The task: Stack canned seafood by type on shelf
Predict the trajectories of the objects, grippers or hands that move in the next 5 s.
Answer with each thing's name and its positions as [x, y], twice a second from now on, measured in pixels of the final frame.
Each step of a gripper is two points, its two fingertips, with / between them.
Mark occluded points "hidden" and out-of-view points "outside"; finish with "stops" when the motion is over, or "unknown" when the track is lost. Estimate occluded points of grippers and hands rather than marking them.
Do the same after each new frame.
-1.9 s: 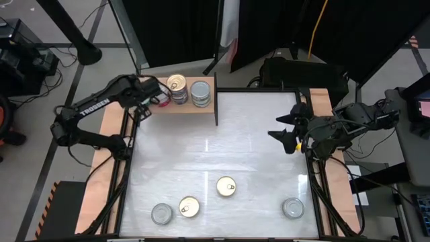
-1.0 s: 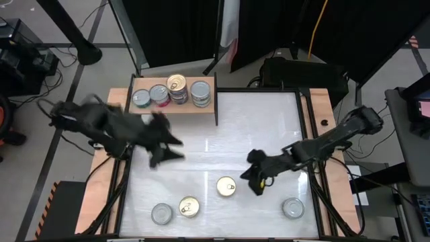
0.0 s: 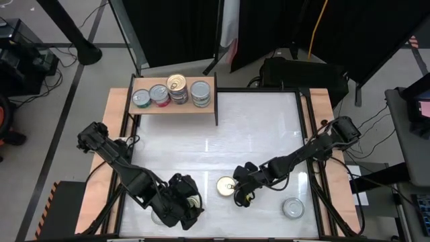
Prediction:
gold-lid can with dark label: [226, 186] [227, 187] [237, 184] [237, 176] hidden hidden [232, 134] [171, 64] [173, 71] [178, 76] [179, 77]
robot's left gripper: [197, 194]/[204, 210] [200, 189]/[206, 204] [203, 178]/[212, 191] [225, 171]/[239, 176] [231, 168]/[245, 172] [236, 165]/[244, 167] [226, 130]/[233, 133] [166, 64]/[172, 62] [165, 70]/[170, 68] [175, 73]/[180, 71] [173, 72]/[178, 69]
robot's right gripper: [235, 189]/[235, 189] [237, 190]/[237, 190] [255, 192]/[255, 192] [274, 175]/[274, 175] [277, 172]/[277, 172] [278, 170]/[278, 170] [276, 165]/[276, 165] [271, 162]/[271, 162] stops

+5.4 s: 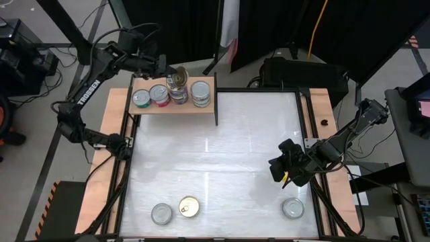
gold-lid can with dark label: [177, 78] [176, 64] [175, 62] [174, 67] [173, 71] [174, 74] [174, 76] [174, 77] stops
robot's left gripper: [172, 75]/[177, 72] [170, 64]/[174, 61] [170, 53]/[174, 50] [163, 63]/[164, 59] [169, 72]/[171, 67] [173, 74]/[176, 70] [172, 79]/[176, 73] [167, 78]/[172, 73] [169, 74]/[175, 72] [171, 75]/[178, 74] [172, 75]/[178, 77]

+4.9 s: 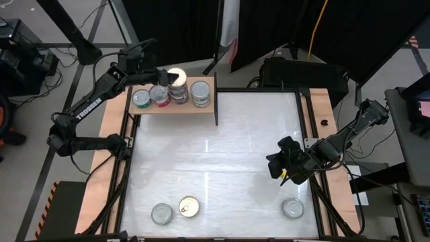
robot's left gripper: [172, 74]/[178, 76] [168, 68]/[176, 73] [151, 48]/[159, 55] [170, 109]/[170, 115] [195, 152]/[196, 159] [201, 180]/[202, 187] [201, 182]/[202, 190] [201, 182]/[202, 190] [200, 180]/[201, 188] [199, 178]/[200, 186] [200, 176]/[201, 183]
robot's right gripper: [267, 157]/[267, 157] [267, 157]/[267, 157] [276, 183]/[276, 183] [287, 218]/[287, 218] [301, 219]/[301, 219] [303, 217]/[303, 217] [303, 218]/[303, 218] [299, 224]/[299, 224] [288, 217]/[288, 217] [291, 202]/[291, 202] [290, 204]/[290, 204]

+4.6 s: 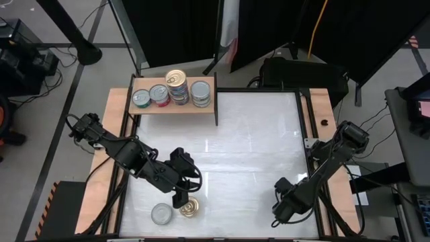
robot's right gripper: [294, 200]/[294, 200] [289, 206]/[289, 206] [288, 204]/[288, 204] [284, 205]/[284, 205] [287, 201]/[287, 201] [285, 203]/[285, 203] [278, 207]/[278, 207] [277, 206]/[277, 206] [285, 201]/[285, 201] [289, 202]/[289, 202] [287, 205]/[287, 205]

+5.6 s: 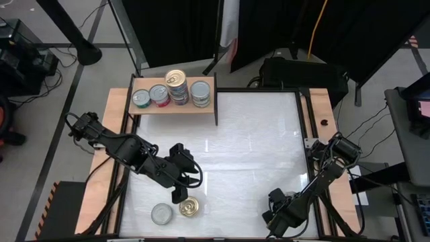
flat silver can: [290, 202] hidden hidden hidden hidden hidden hidden hidden [259, 186] stops
robot's left gripper: [198, 173]/[199, 180] [198, 171]/[199, 179] [198, 170]/[199, 178] [198, 170]/[199, 178] [199, 165]/[200, 173] [201, 158]/[203, 165] [201, 156]/[203, 163] [201, 156]/[203, 163] [200, 156]/[202, 163] [202, 155]/[204, 163] [198, 156]/[200, 162]
robot's right gripper: [282, 211]/[282, 211] [279, 211]/[279, 211] [273, 214]/[273, 214] [289, 207]/[289, 207] [284, 209]/[284, 209] [255, 180]/[255, 180] [261, 182]/[261, 182] [261, 183]/[261, 183] [269, 203]/[269, 203] [268, 197]/[268, 191] [263, 194]/[256, 182]

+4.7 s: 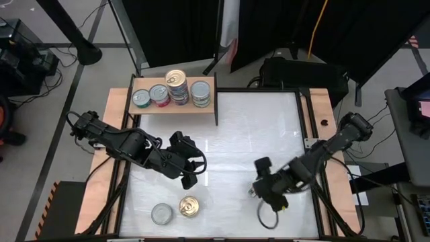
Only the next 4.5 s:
flat silver can: [258, 187] [256, 188] [254, 189] [229, 161] [203, 91] [199, 74] [199, 83] stops
robot's left gripper: [202, 156]/[205, 163] [192, 155]/[196, 161] [191, 156]/[195, 162] [173, 166]/[177, 171] [174, 143]/[179, 147] [175, 137]/[180, 142] stops
robot's right gripper: [263, 194]/[258, 181] [261, 192]/[254, 181] [262, 191]/[259, 186] [236, 183]/[235, 177] [209, 63]/[211, 63] [197, 74]/[199, 77] [198, 82]/[201, 85] [198, 85]/[206, 89] [196, 84]/[206, 86] [196, 89]/[205, 83]

